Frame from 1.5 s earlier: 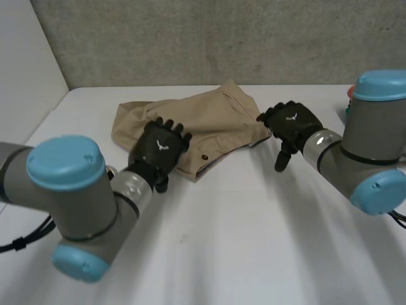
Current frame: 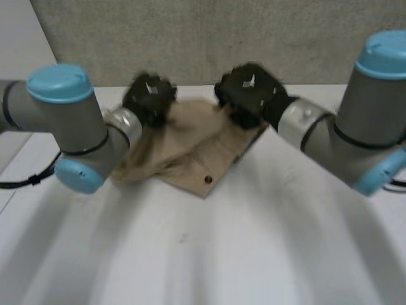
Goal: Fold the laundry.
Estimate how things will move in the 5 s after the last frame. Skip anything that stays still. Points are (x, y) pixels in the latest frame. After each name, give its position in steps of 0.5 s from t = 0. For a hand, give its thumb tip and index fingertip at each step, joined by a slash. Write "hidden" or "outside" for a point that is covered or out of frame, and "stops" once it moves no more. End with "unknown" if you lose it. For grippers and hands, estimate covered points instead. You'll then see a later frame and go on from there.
khaki shorts: (188, 145) (183, 132) (189, 150) (195, 168) (181, 98) (213, 130) (211, 187) stops
left black robot hand: (160, 123)/(174, 95) (163, 130)/(174, 92) (159, 160)/(179, 124) (155, 190)/(184, 156) (107, 51)/(114, 30) outside (143, 97)/(150, 39) (145, 304)/(170, 239) (151, 303)/(170, 247) (151, 256)/(167, 206) (154, 301)/(180, 245)
right black robot hand: (233, 118)/(220, 102) (241, 103)/(229, 86) (253, 145)/(237, 125) (266, 187)/(245, 165) (283, 64)/(267, 44) (292, 11)/(277, 0) (273, 105)/(264, 51) (325, 203)/(282, 173) (296, 203)/(275, 186) (296, 200)/(278, 186) (294, 203)/(280, 190)

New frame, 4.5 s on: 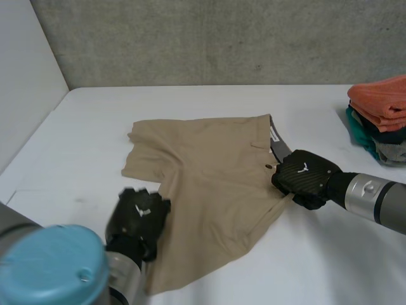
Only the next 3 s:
khaki shorts: (208, 187) (209, 187) (210, 188) (216, 190) (209, 127) (203, 77) (213, 168)
left black robot hand: (151, 256)/(167, 206) (154, 301)/(180, 245) (151, 281)/(170, 235) (122, 230)/(142, 181) (120, 167)/(131, 139) outside (133, 229)/(152, 196)
right black robot hand: (296, 200)/(278, 186) (294, 203)/(280, 190) (296, 204)/(281, 191) (313, 204)/(292, 186) (301, 161)/(284, 142) outside (285, 205)/(267, 189)

